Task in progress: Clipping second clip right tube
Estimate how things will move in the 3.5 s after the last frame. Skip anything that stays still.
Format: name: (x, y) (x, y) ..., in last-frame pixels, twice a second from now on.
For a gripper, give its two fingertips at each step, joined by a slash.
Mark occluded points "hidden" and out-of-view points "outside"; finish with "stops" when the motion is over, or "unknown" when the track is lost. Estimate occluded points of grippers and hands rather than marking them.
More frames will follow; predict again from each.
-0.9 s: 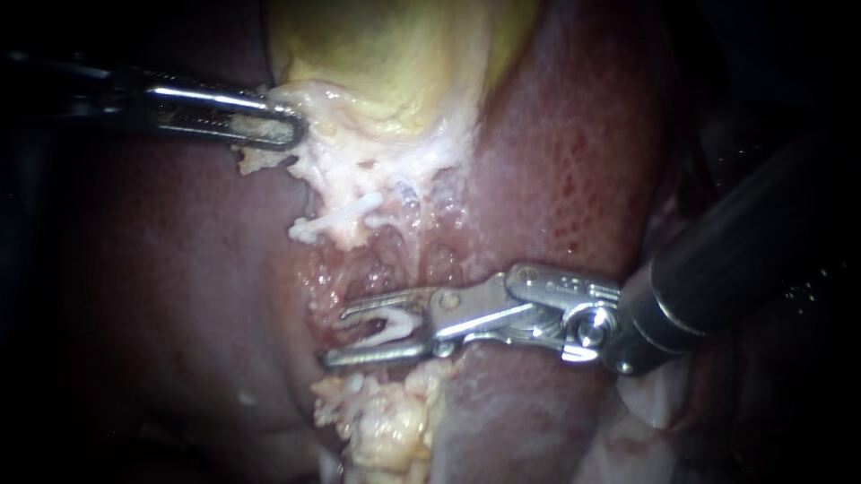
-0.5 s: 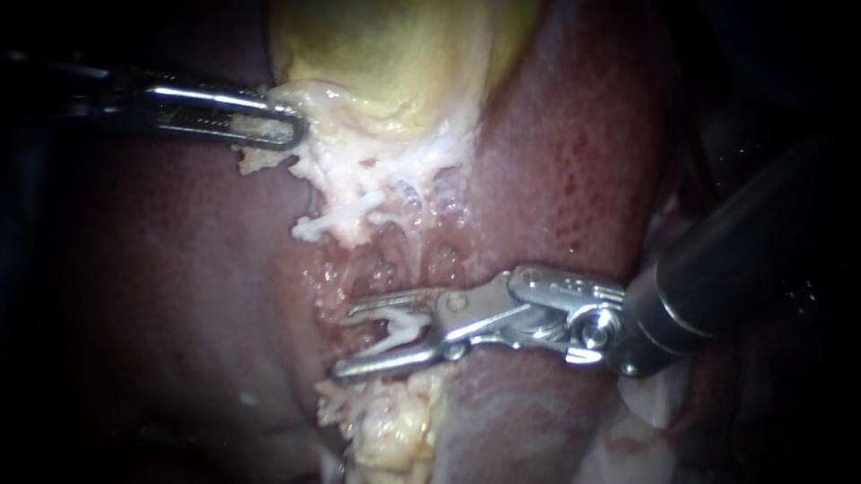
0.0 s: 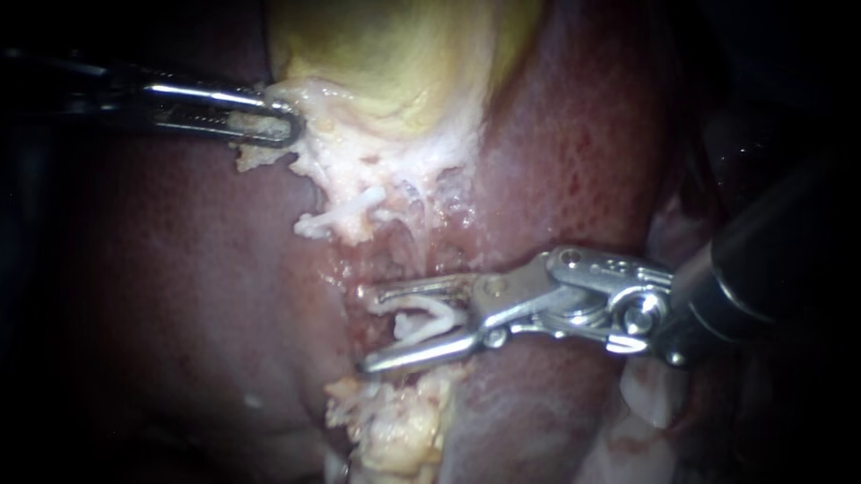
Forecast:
white surgical clip: (416, 324) (477, 312) (485, 295) (467, 289) (439, 302) (432, 318) (428, 333) (419, 340)
right gripper: (371, 294)/(362, 366) (426, 280)/(428, 357) (438, 266)/(440, 339) (427, 262)/(424, 328) (400, 276)/(394, 337) (388, 289)/(388, 354) (379, 307)/(383, 371) (368, 327)/(370, 362)

